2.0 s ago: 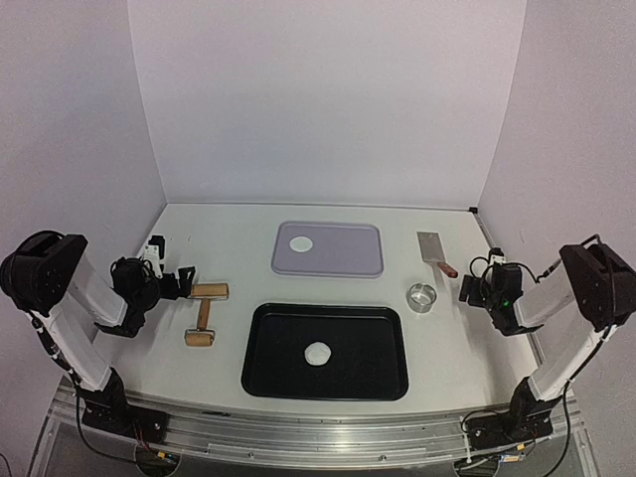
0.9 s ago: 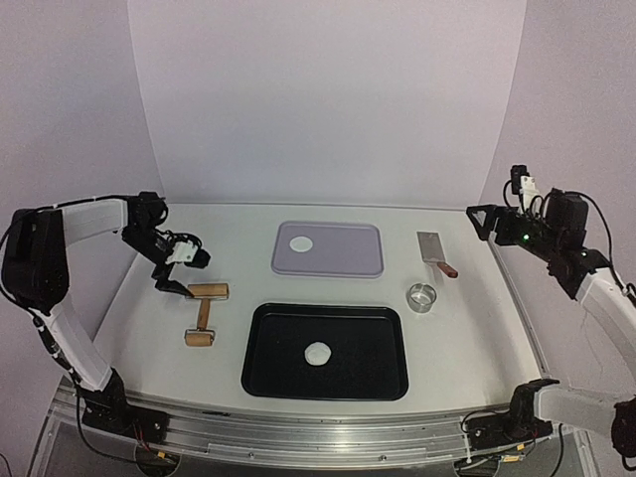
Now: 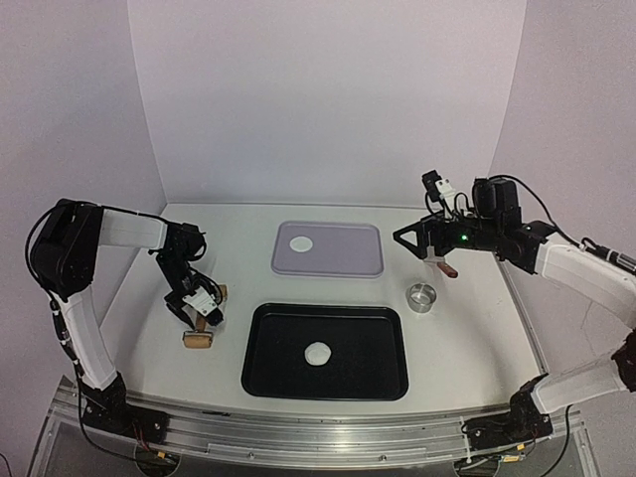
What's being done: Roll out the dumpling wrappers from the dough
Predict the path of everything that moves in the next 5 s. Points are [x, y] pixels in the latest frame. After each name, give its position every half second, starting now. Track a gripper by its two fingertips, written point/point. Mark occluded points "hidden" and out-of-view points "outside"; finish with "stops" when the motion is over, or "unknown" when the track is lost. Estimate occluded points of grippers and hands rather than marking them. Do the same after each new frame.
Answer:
wooden double-ended dough roller: [203, 314] [213, 306] [245, 226] [258, 225] [269, 230] [294, 244] [330, 277] [327, 324] [329, 347] [324, 351] [324, 356]
robot's left gripper: [213, 311]/[194, 328] [224, 305]/[219, 311] [253, 220]/[253, 229] [269, 219]/[270, 228] [270, 219]/[271, 228] [275, 196]/[274, 234] [285, 234]/[280, 267] [296, 283]/[296, 310] [306, 300]/[305, 320] [306, 312]/[306, 314] [305, 312]/[305, 315]
robot's right gripper: [395, 236]/[420, 222] [346, 212]/[372, 208] [279, 203]/[300, 220] [267, 214]/[280, 227] [268, 218]/[275, 224] [295, 234]/[304, 237] [336, 262]/[342, 251] [337, 328]/[336, 313] [328, 355]/[325, 341] [326, 362]/[324, 348] [330, 368]/[328, 354]

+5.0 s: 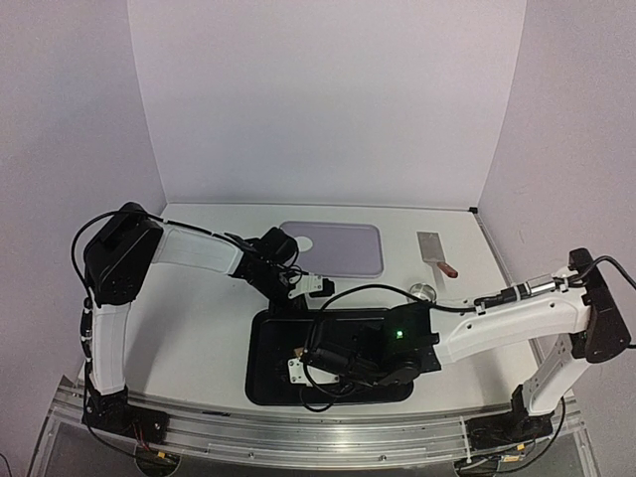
wooden double-ended dough roller: [324, 356] [325, 357] [324, 358] [322, 356] [324, 361] [326, 369] stops
robot's right gripper: [330, 368]/[328, 354] [328, 369]/[326, 355] [328, 370]/[327, 357] [330, 373]/[328, 359] [331, 380]/[328, 367] [331, 384]/[329, 371] [328, 383]/[326, 370] [328, 388]/[327, 374] [325, 384]/[324, 371] [325, 378]/[324, 364] [326, 385]/[325, 372]

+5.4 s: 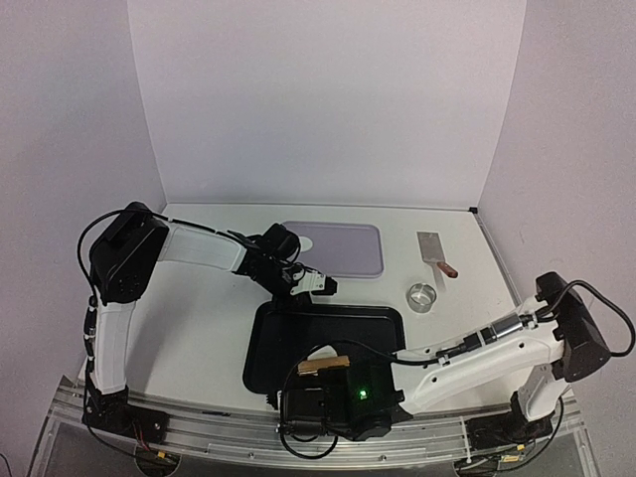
wooden double-ended dough roller: [325, 378] [324, 377] [325, 379] [327, 381] [332, 396] [328, 358] [323, 349] [326, 360] stops
robot's right gripper: [328, 394]/[327, 381] [328, 396]/[327, 382] [329, 398]/[328, 385] [330, 400]/[329, 387] [335, 413]/[334, 400] [335, 371]/[337, 357] [327, 359]/[328, 344] [333, 376]/[331, 363] [334, 380]/[332, 367] [335, 377]/[334, 363] [338, 390]/[336, 376]

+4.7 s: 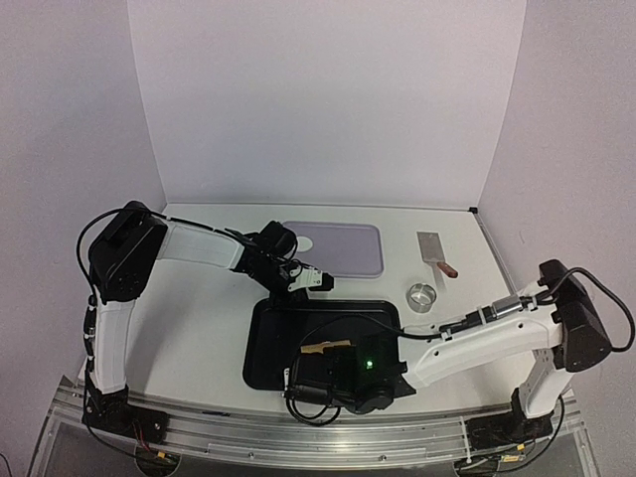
wooden double-ended dough roller: [327, 362] [330, 364] [334, 367] [344, 353] [360, 359] [367, 371] [339, 361] [332, 347] [331, 337] [308, 345] [298, 338]
white lump of dough: hidden hidden [335, 375] [336, 375] [336, 376] [329, 374] [308, 363] [299, 351] stops
robot's right gripper: [333, 376]/[332, 363] [333, 364]/[332, 351] [341, 380]/[340, 367] [341, 341]/[342, 328] [390, 372]/[388, 358] [379, 386]/[376, 373] [352, 368]/[349, 355] [362, 356]/[360, 343] [318, 335]/[314, 321] [309, 357]/[304, 345] [307, 352]/[302, 340]

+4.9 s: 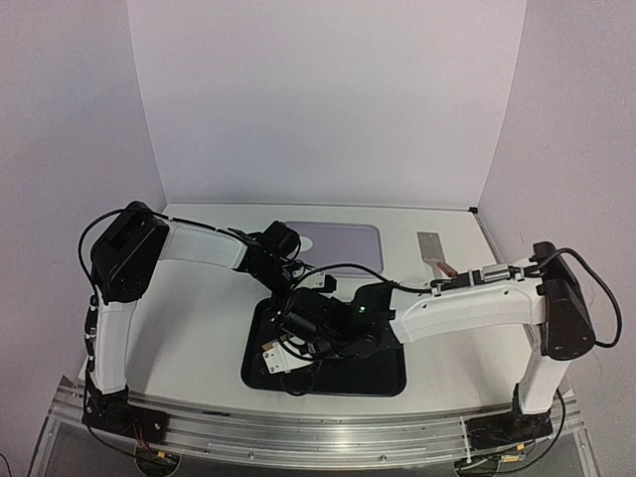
wooden double-ended dough roller: [297, 337] [304, 345] [312, 367] [323, 366] [308, 313] [315, 340] [312, 340] [311, 338] [303, 328] [302, 328] [311, 344]
robot's right gripper: [305, 351]/[300, 339] [318, 363]/[313, 351] [323, 377]/[319, 364] [336, 376]/[331, 362] [312, 324]/[306, 311] [327, 349]/[321, 338] [324, 348]/[319, 336] [323, 347]/[318, 335] [319, 345]/[314, 333] [314, 341]/[310, 329] [313, 343]/[308, 332]

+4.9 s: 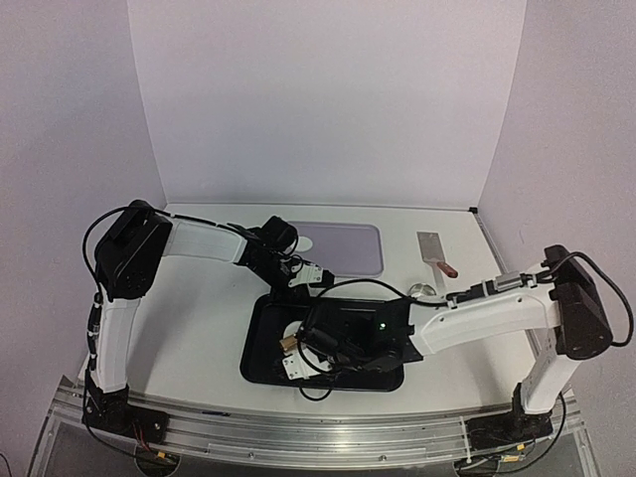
wooden double-ended dough roller: [311, 343] [310, 346] [310, 348] [305, 340] [301, 330] [303, 336] [300, 329] [298, 321] [302, 338] [307, 356] [324, 369]
robot's right gripper: [323, 354]/[318, 342] [322, 360]/[317, 348] [314, 352]/[310, 340] [308, 345]/[305, 333] [308, 344]/[305, 332] [316, 356]/[313, 344] [312, 347]/[310, 334] [308, 335]/[306, 323] [315, 367]/[313, 355] [316, 372]/[314, 360] [331, 391]/[329, 378]

